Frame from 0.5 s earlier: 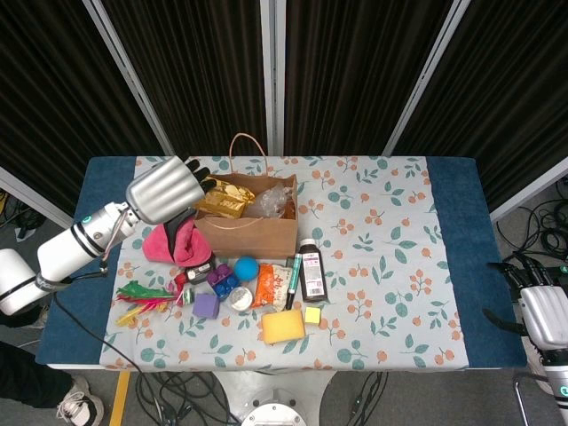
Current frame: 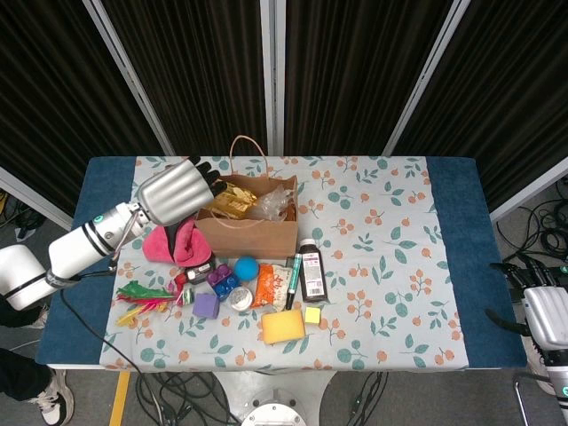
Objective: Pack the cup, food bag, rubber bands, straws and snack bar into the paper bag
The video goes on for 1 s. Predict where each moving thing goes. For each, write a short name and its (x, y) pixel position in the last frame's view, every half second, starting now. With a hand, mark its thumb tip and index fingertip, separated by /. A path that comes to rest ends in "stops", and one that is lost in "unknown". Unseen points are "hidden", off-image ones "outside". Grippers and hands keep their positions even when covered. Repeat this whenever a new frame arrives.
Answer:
gold foil snack bar: (229, 201) (218, 209) (218, 215)
left robot hand: (210, 201)/(226, 185) (196, 207)/(228, 171) (132, 188)/(146, 141)
right robot hand: (485, 310)/(490, 264) (489, 308)/(494, 263) (493, 304)/(501, 259)

